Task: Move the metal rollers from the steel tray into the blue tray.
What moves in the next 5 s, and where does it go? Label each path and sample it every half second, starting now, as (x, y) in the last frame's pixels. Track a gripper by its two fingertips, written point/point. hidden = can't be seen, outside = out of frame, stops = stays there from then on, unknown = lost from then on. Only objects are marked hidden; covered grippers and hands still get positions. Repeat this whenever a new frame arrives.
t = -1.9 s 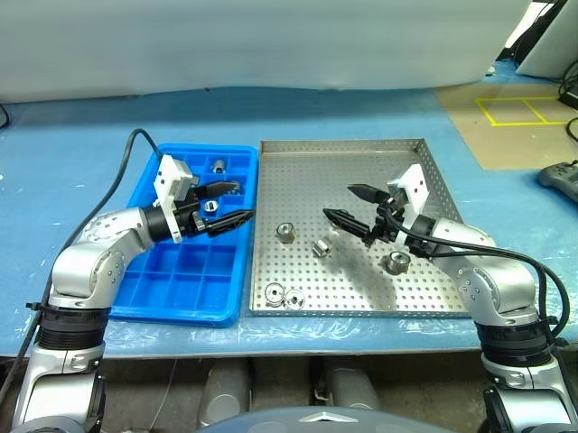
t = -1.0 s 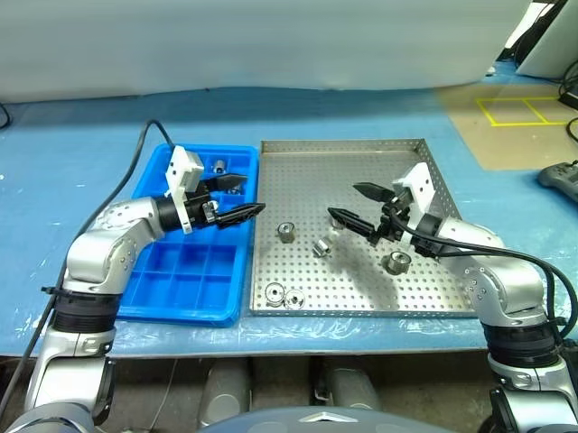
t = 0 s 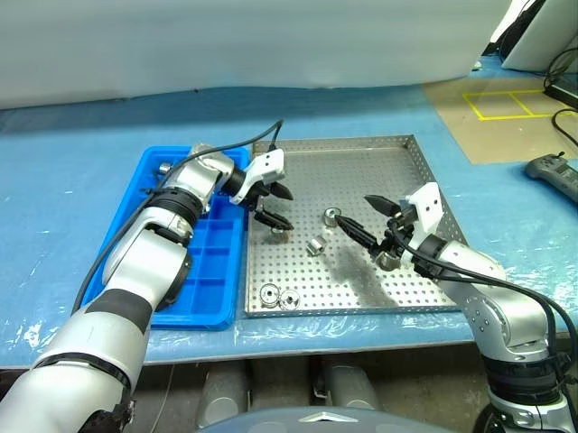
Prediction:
metal roller: (279, 232) (279, 232) (278, 232) (275, 231) (240, 217) (204, 202) (161, 203) (159, 233) (165, 232) hidden (136, 250)
metal roller: (315, 246) (315, 246) (314, 246) (312, 245) (318, 246) (323, 247) (335, 250) (341, 250) (341, 250) (343, 249) (321, 244)
metal roller: (332, 216) (332, 216) (331, 216) (329, 216) hidden hidden (354, 223) (361, 225) (362, 225) (364, 225) (338, 216)
metal roller: (389, 260) (389, 260) (388, 259) (386, 258) (392, 261) (399, 264) (412, 271) (416, 273) (416, 273) (422, 274) (394, 260)
metal roller: (289, 300) (289, 300) (288, 300) (286, 300) (290, 301) (294, 302) (304, 301) (310, 297) (310, 297) (311, 298) (293, 295)
metal roller: (269, 295) (269, 295) (268, 295) (266, 295) (271, 295) (275, 295) (285, 293) (291, 288) (291, 288) (292, 289) (274, 290)
left gripper: (293, 199)/(294, 228) (287, 212)/(283, 241) (285, 220)/(279, 247) (284, 226)/(279, 244) (247, 210)/(248, 227) (211, 194)/(217, 209) (168, 193)/(179, 203) (167, 219)/(177, 227) (155, 191)/(182, 208) (275, 191)/(286, 216) (327, 224)/(332, 251)
right gripper: (364, 197)/(335, 216) (370, 201)/(340, 219) (372, 203)/(341, 220) (372, 203)/(341, 220) (340, 195)/(316, 219) (308, 187)/(291, 218) (274, 180)/(265, 218) (271, 186)/(264, 224) (277, 189)/(270, 226) (356, 171)/(337, 201) (385, 201)/(359, 226)

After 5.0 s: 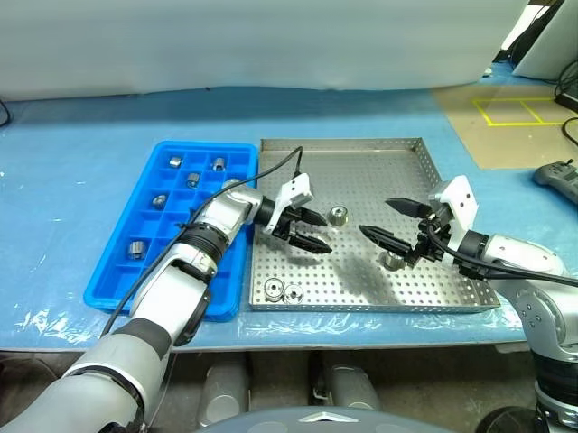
metal roller: (136, 250) (137, 251) (135, 253) (135, 252) (143, 244) (146, 244) (145, 245) (143, 247) (138, 248) (145, 243) hidden
metal roller: (321, 244) (321, 244) (322, 240) (314, 230) (317, 228) (319, 228) (319, 228) (319, 227) (287, 202) (205, 180) (207, 188)
metal roller: (338, 216) (339, 216) (336, 216) (337, 215) (347, 218) (349, 218) (347, 218) (345, 217) (342, 215) (354, 219) (368, 224)
metal roller: (394, 260) (394, 260) (392, 258) (394, 259) (404, 263) (406, 264) (404, 263) (402, 262) (400, 261) (408, 267) hidden
metal roller: (293, 295) (294, 296) (292, 295) (293, 296) (299, 297) (300, 297) (299, 296) (298, 296) (296, 296) (303, 298) (314, 296)
metal roller: (274, 290) (275, 290) (273, 290) (273, 290) (280, 290) (281, 290) (280, 290) (279, 290) (277, 290) (283, 291) (294, 288)
left gripper: (327, 224)/(332, 251) (333, 232)/(338, 260) (331, 234)/(331, 255) (314, 214)/(318, 229) (306, 193)/(312, 208) (311, 198)/(316, 214) (318, 210)/(323, 228) (321, 219)/(326, 234) (287, 194)/(292, 207) (202, 173)/(212, 184) (202, 182)/(215, 190)
right gripper: (385, 201)/(359, 226) (389, 204)/(362, 227) (386, 201)/(358, 225) (372, 195)/(346, 222) (352, 187)/(330, 215) (352, 190)/(330, 217) (356, 195)/(333, 221) (359, 198)/(335, 223) (338, 188)/(318, 217) (268, 174)/(261, 213) (261, 180)/(255, 218)

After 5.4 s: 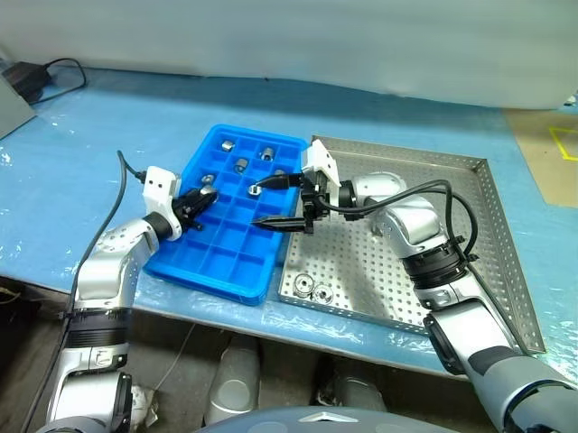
metal roller: hidden hidden hidden hidden (135, 250) (132, 253) (129, 254) (144, 244) (162, 232) (172, 226) (175, 224)
metal roller: (209, 194) (219, 206) (203, 213) (188, 220) (175, 227) (168, 229) (168, 229) (182, 222) (200, 214) (209, 210) (212, 208)
metal roller: (379, 227) (379, 227) (367, 221) (352, 216) (337, 213) (332, 211) (328, 212) (263, 225) (182, 241) (172, 255) (189, 261)
metal roller: hidden hidden (420, 269) (408, 263) (394, 256) (391, 255) (389, 254) hidden hidden hidden hidden
metal roller: (322, 295) (322, 294) (313, 293) (303, 292) (293, 292) (290, 292) (289, 293) (298, 294) (310, 294) (316, 294) (317, 294)
metal roller: (303, 285) (303, 284) (294, 284) (283, 286) (273, 288) (270, 288) (269, 288) (279, 287) (291, 285) (297, 285) (299, 285)
left gripper: (203, 189)/(217, 196) (213, 186)/(231, 195) (278, 162)/(293, 179) (319, 174)/(332, 192) (349, 196)/(362, 214) (340, 204)/(349, 217) (337, 206)/(345, 218) (270, 217)/(282, 230) (187, 230)/(204, 244) (173, 238)/(192, 254) (177, 235)/(202, 255)
right gripper: (256, 184)/(251, 223) (268, 180)/(261, 217) (332, 182)/(313, 211) (365, 191)/(338, 214) (387, 201)/(355, 221) (389, 202)/(357, 221) (383, 197)/(351, 217) (330, 191)/(309, 220) (266, 186)/(258, 225) (251, 189)/(247, 229) (256, 190)/(251, 230)

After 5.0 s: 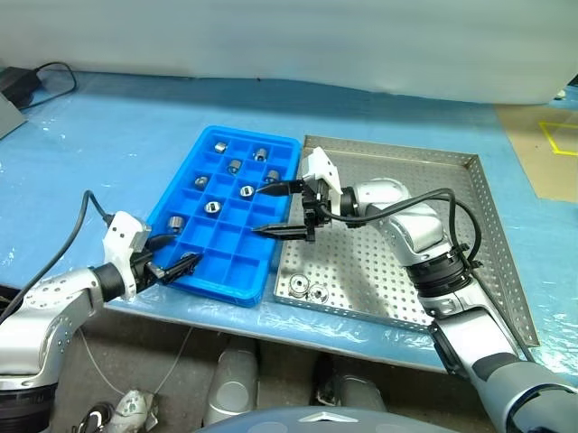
metal roller: (175, 224) hidden hidden (152, 237) hidden (151, 237) (163, 230) (170, 225) hidden hidden hidden
metal roller: (212, 208) (211, 208) hidden (191, 217) hidden (188, 216) (200, 211) (208, 207) (206, 209) (201, 211) hidden
metal roller: (189, 261) (184, 260) (172, 268) hidden (166, 272) (165, 272) (175, 263) (182, 258) (180, 259) (176, 262) (176, 262)
metal roller: hidden (429, 275) (411, 265) (410, 262) (399, 253) (329, 213) (265, 194) (255, 211) (256, 216) stops
metal roller: (317, 294) (317, 293) (304, 291) (302, 291) (300, 291) (301, 292) (309, 291) (313, 290) (311, 288) (308, 288) (307, 285)
metal roller: (299, 285) (298, 284) (285, 285) (283, 285) (281, 285) (281, 286) (289, 283) (294, 281) (293, 281) (290, 281) (288, 280)
left gripper: (177, 235)/(202, 255) (254, 184)/(270, 215) (294, 195)/(310, 227) (303, 218)/(317, 252) (290, 212)/(306, 244) (226, 180)/(247, 207) (176, 171)/(202, 194) (170, 176)/(198, 199) (209, 180)/(234, 204) (224, 183)/(246, 208) (226, 192)/(247, 216)
right gripper: (256, 190)/(251, 230) (336, 193)/(330, 229) (418, 235)/(401, 258) (408, 244)/(390, 266) (395, 241)/(383, 257) (322, 204)/(314, 219) (259, 185)/(252, 202) (247, 190)/(237, 214) (293, 218)/(293, 250) (304, 255)/(306, 284) (304, 265)/(306, 286)

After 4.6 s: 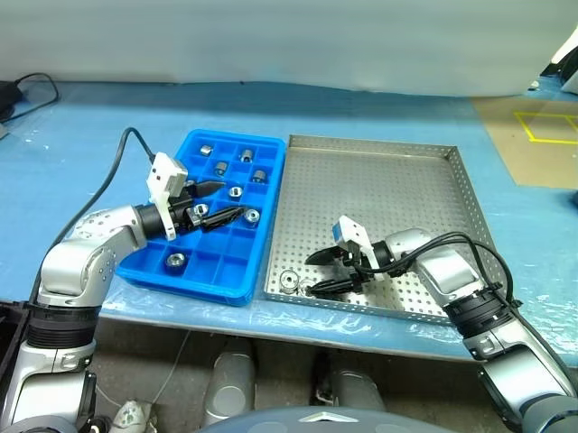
metal roller: (307, 288) (307, 285) (307, 281) (316, 256) (327, 237) (318, 235) (318, 229) (318, 229) (320, 232) (322, 234) (323, 236)
metal roller: (289, 281) (288, 279) (287, 277) (297, 251) (308, 233) (298, 225) (299, 217) (299, 217) (301, 220) (303, 223) (304, 225)
left gripper: (225, 184)/(247, 208) (226, 194)/(247, 218) (228, 204)/(247, 228) (230, 197)/(250, 221) (247, 180)/(266, 208) (280, 185)/(287, 230) (297, 189)/(300, 235) (299, 201)/(299, 240) (296, 202)/(295, 237) (294, 201)/(293, 231) (292, 201)/(295, 223)
right gripper: (304, 262)/(306, 290) (304, 265)/(306, 285) (303, 268)/(305, 279) (312, 247)/(313, 254) (323, 231)/(323, 237) (316, 226)/(316, 232) (317, 220)/(317, 226) (317, 220)/(317, 226) (319, 223)/(319, 229) (321, 225)/(321, 231) (322, 227)/(322, 233)

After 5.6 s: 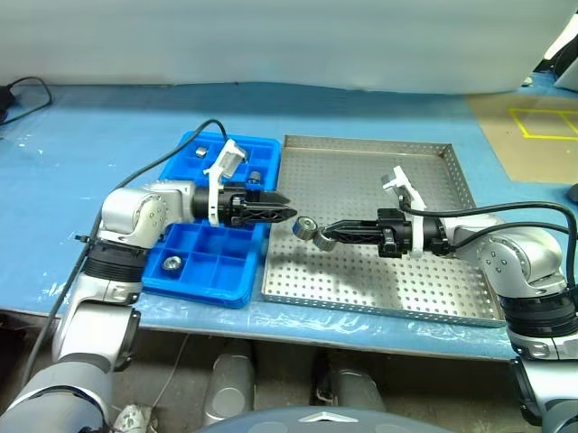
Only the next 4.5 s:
metal roller: (325, 238) (327, 238) (327, 237) (325, 231) (285, 220) (295, 216) (295, 214) (294, 215) (294, 216) (304, 224)
metal roller: (304, 228) (307, 228) (306, 228) (304, 221) (284, 207) (276, 208) (277, 205) (277, 205) (277, 205) (288, 212)
left gripper: (291, 200)/(297, 213) (299, 211)/(301, 220) (302, 208)/(298, 224) (307, 213)/(303, 228) (301, 204)/(294, 219) (284, 204)/(281, 216) (285, 193)/(279, 209) (285, 199)/(280, 210) (285, 201)/(281, 211) (296, 208)/(292, 218)
right gripper: (322, 229)/(322, 235) (324, 228)/(324, 235) (324, 228)/(324, 234) (322, 221)/(322, 228) (284, 208)/(284, 216) (291, 207)/(292, 215) (291, 205)/(292, 212) (291, 205)/(292, 213) (291, 207)/(292, 214) (302, 216)/(303, 223)

